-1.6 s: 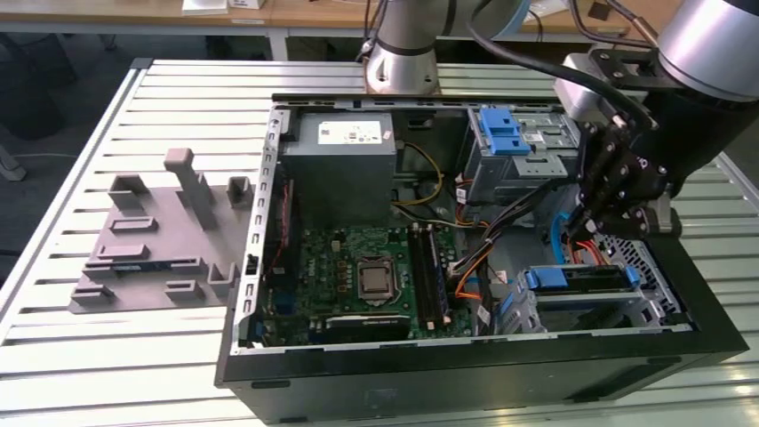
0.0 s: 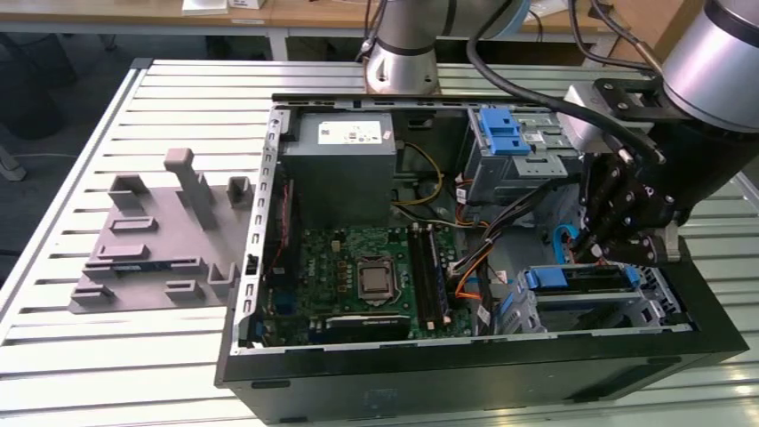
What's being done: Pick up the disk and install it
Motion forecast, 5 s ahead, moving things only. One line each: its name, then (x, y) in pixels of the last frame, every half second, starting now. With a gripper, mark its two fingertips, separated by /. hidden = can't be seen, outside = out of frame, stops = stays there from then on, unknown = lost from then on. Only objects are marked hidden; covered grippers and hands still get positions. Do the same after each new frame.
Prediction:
gripper: (581, 253)/(584, 258) (582, 257)/(585, 262) (583, 260)/(585, 266) (584, 261)/(586, 266) (583, 262)/(586, 268) stops

